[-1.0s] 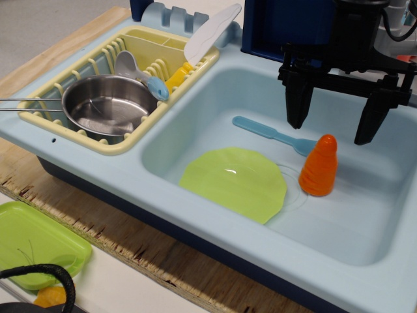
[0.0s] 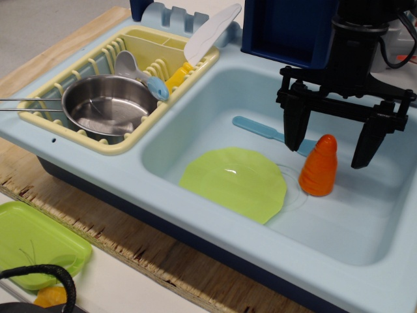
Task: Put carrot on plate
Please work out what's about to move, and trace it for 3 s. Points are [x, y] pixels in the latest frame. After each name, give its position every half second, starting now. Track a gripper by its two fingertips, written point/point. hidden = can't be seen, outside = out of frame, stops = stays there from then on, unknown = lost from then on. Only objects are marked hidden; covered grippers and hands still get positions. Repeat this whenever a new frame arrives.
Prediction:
orange toy carrot: [319, 168] [319, 169] [319, 170] [313, 142] [309, 125] [276, 146] [256, 158]
black robot gripper: [294, 151]/[356, 168] [299, 156]/[348, 170] [304, 164]/[336, 173] [298, 135]/[331, 144] [293, 119]/[328, 127] [261, 141]/[294, 146] [242, 155]/[274, 158]

